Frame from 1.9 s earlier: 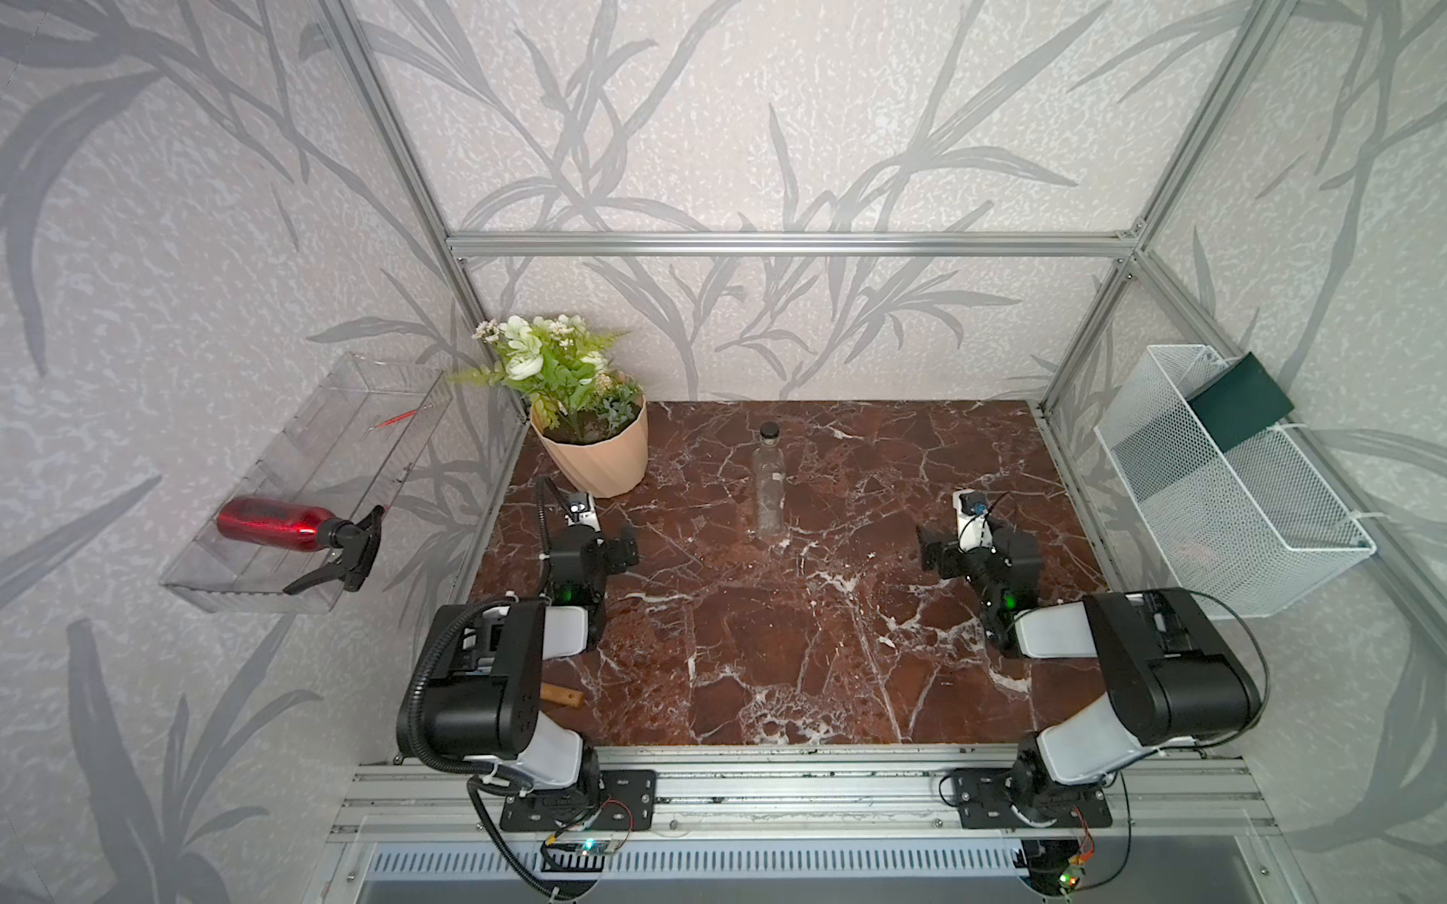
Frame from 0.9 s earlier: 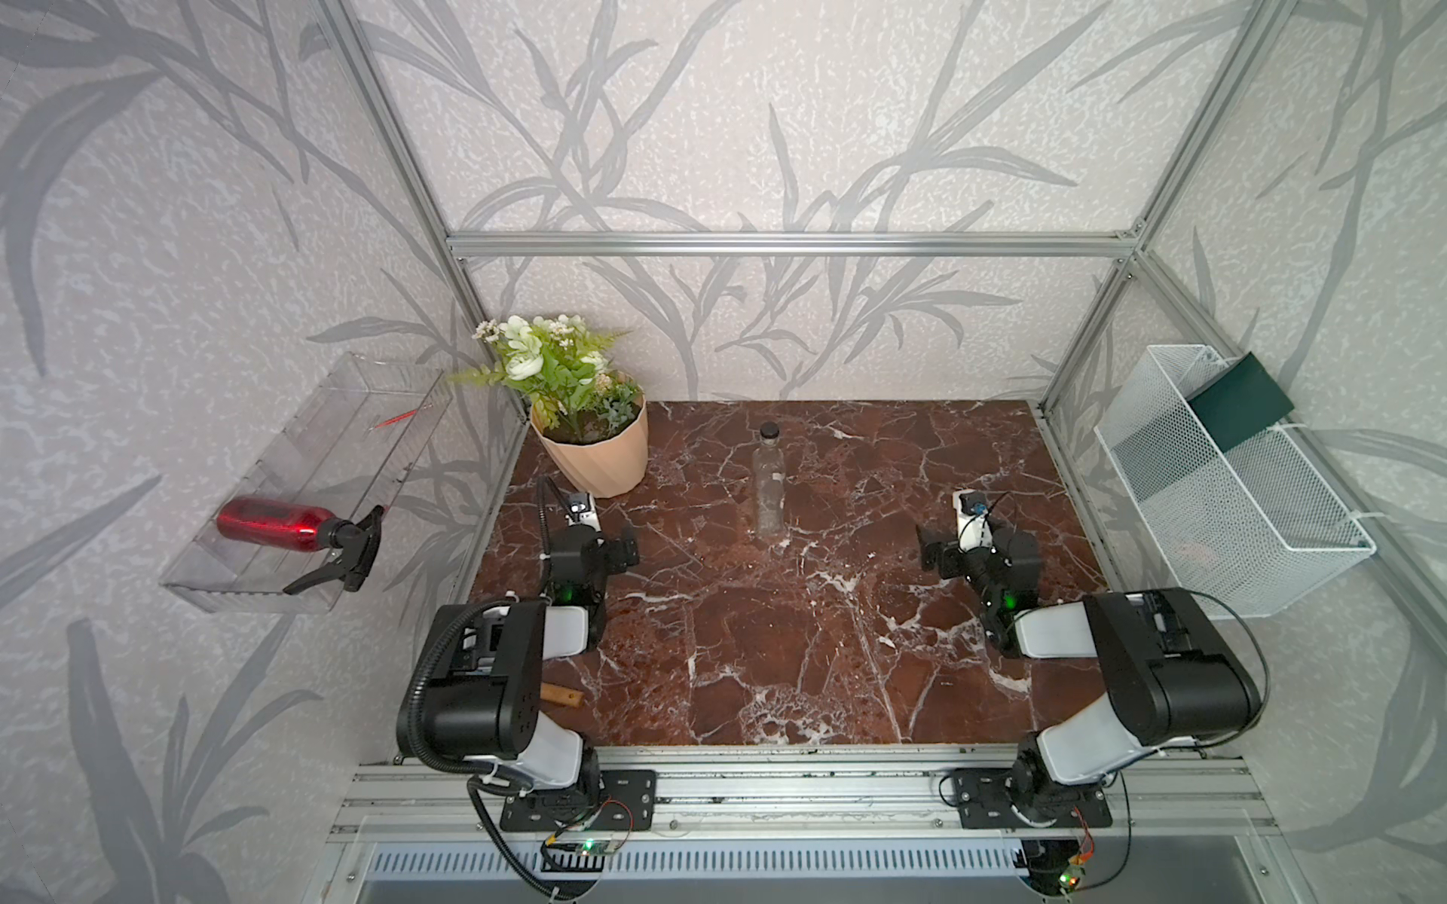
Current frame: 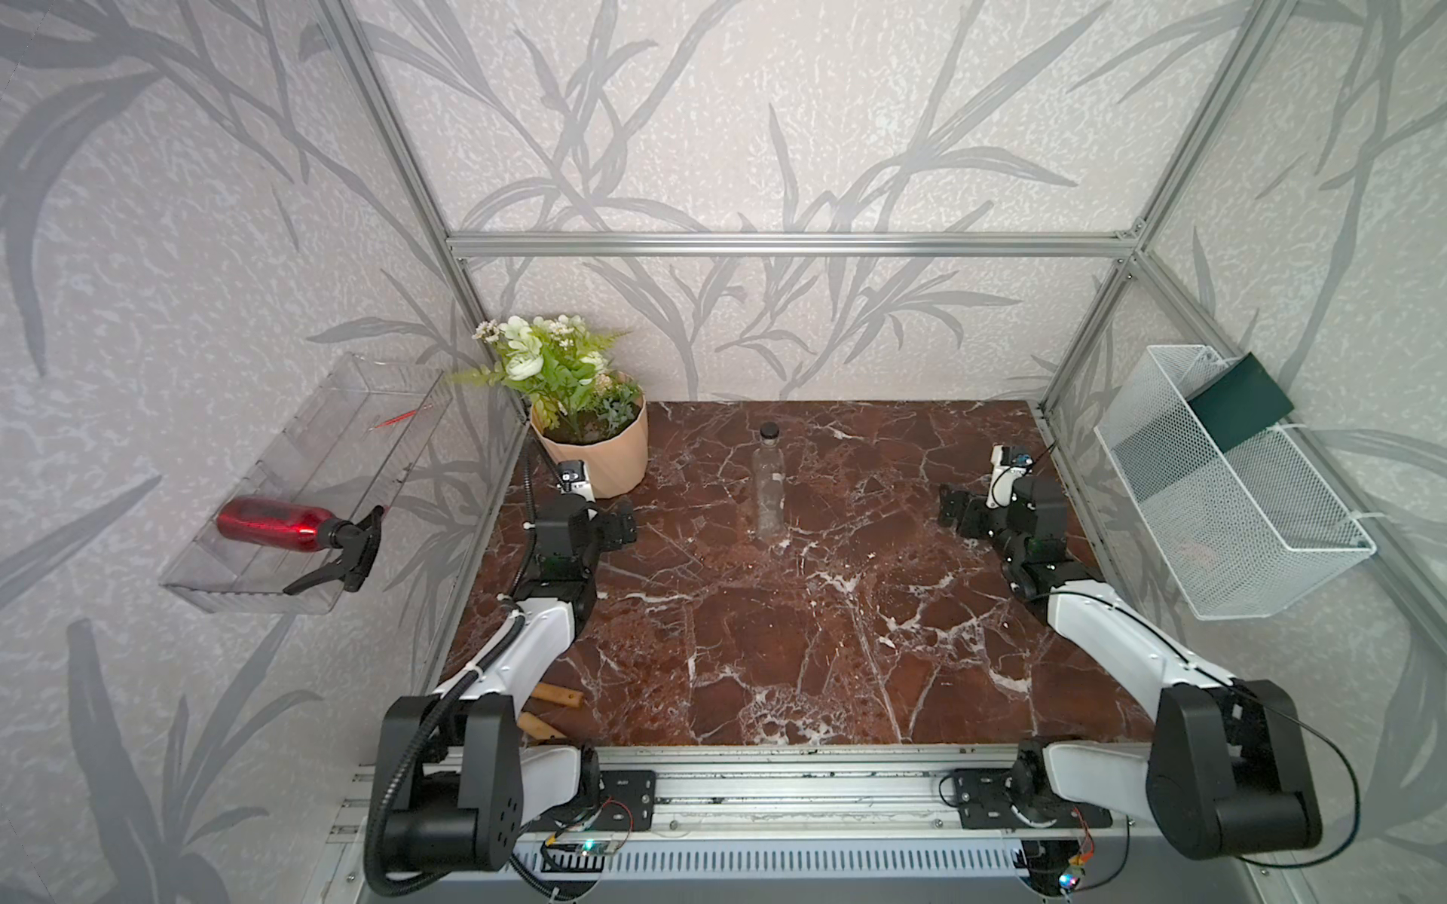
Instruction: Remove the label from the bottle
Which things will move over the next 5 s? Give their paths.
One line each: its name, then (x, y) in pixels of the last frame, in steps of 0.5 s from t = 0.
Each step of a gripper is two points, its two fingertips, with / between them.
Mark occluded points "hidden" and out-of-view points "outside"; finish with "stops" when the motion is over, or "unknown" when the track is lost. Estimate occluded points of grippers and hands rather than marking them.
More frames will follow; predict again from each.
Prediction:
clear bottle with black cap: (769, 481) (769, 481) (769, 481) (769, 481) (769, 481) (769, 481) (769, 485) (779, 499) (789, 519) (791, 529) (791, 531)
robot's left gripper: (566, 505)/(624, 499) (619, 475)/(677, 481) (642, 475)/(699, 485) (643, 481)/(699, 488) (644, 483)/(700, 489) (646, 484)/(701, 491) (648, 484)/(703, 491) (653, 480)/(708, 487) (663, 475)/(718, 483) (675, 472)/(730, 483) (678, 470)/(733, 481)
robot's right gripper: (942, 487)/(997, 494) (893, 523)/(943, 524) (820, 480)/(867, 463) (749, 456)/(793, 425) (741, 445)/(778, 419) (748, 439)/(768, 426) (751, 436)/(763, 427) (759, 440)/(772, 431) (774, 460)/(787, 451) (776, 478)/(789, 468) (768, 487)/(798, 466)

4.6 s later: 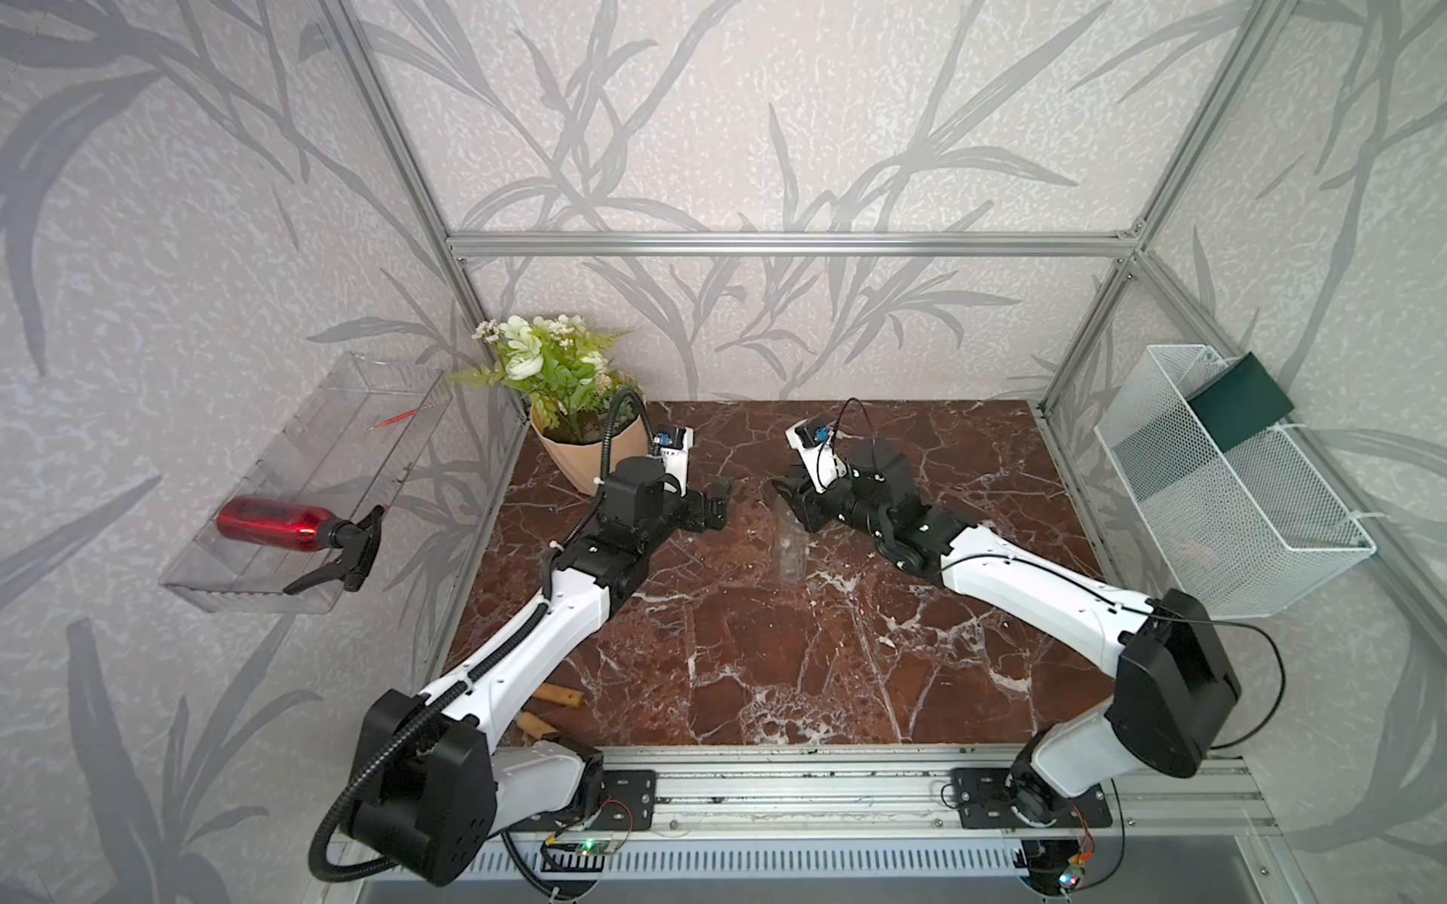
robot's left gripper: (676, 471)/(731, 481) (679, 470)/(734, 482) (684, 441)/(740, 457) (745, 435)/(795, 461) (782, 461)/(823, 487) (792, 464)/(821, 484) (796, 468)/(818, 482) (804, 470)/(818, 478) (815, 468)/(829, 476) stops
robot's right gripper: (773, 481)/(791, 468) (767, 490)/(800, 465) (782, 478)/(830, 443) (863, 454)/(918, 438) (860, 470)/(911, 457) (857, 475)/(906, 461) (846, 482)/(894, 466) (835, 508)/(874, 491) (834, 549)/(854, 537) (822, 562)/(835, 551) (816, 552)/(828, 542)

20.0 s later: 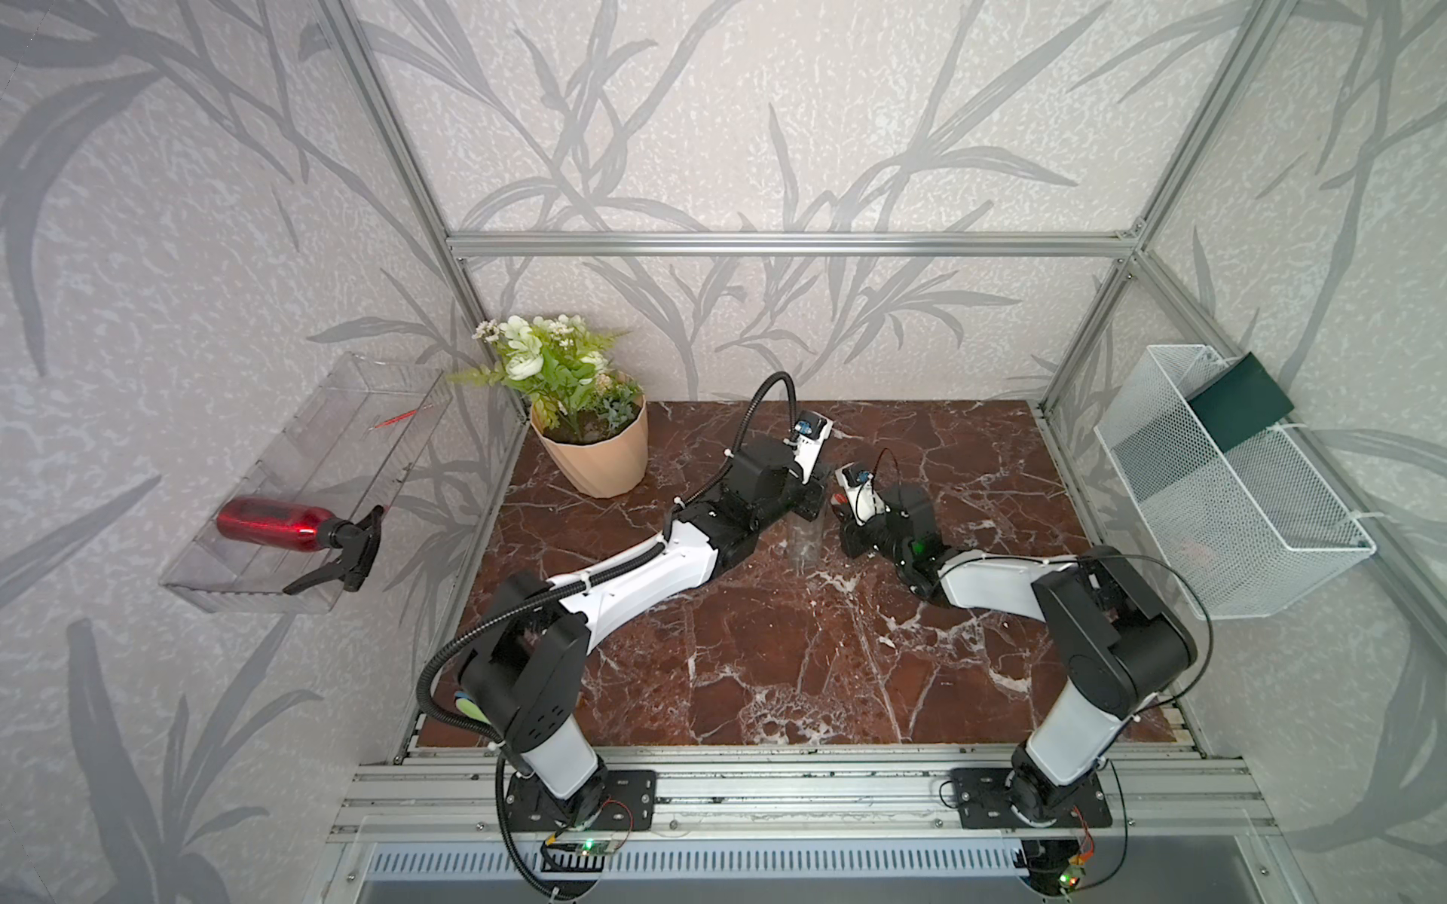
robot's left gripper: (817, 462)/(831, 470) (815, 461)/(829, 469) (816, 461)/(829, 469) (811, 468)/(830, 479) (812, 474)/(836, 488) (808, 478)/(837, 495) (802, 486)/(835, 506) (800, 486)/(835, 508) (798, 484)/(836, 510) (797, 473)/(836, 501) (783, 466)/(826, 494)

